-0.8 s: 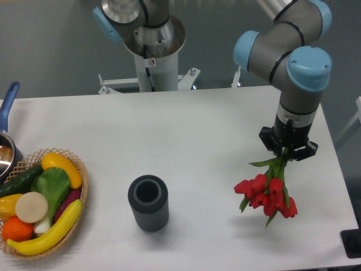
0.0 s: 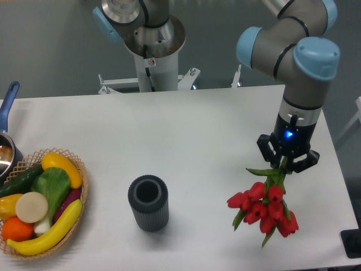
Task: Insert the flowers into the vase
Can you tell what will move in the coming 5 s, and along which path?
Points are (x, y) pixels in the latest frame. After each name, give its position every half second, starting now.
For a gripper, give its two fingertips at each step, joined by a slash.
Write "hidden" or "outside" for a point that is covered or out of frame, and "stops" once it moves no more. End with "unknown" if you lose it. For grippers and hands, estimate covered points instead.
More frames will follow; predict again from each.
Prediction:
red tulip bouquet: (267, 203) (210, 192) (153, 181) (142, 173) (140, 175) (136, 182) (133, 187) (132, 191) (134, 195) stops
gripper: (278, 175)/(278, 175) (242, 192)/(242, 192) (162, 189)/(162, 189) (148, 183)/(148, 183) (144, 183)/(144, 183) (139, 186)/(138, 186) (138, 196)/(137, 194) (140, 199)/(134, 191) (158, 204)/(137, 174) (166, 194)/(142, 163) (211, 165)/(180, 142)

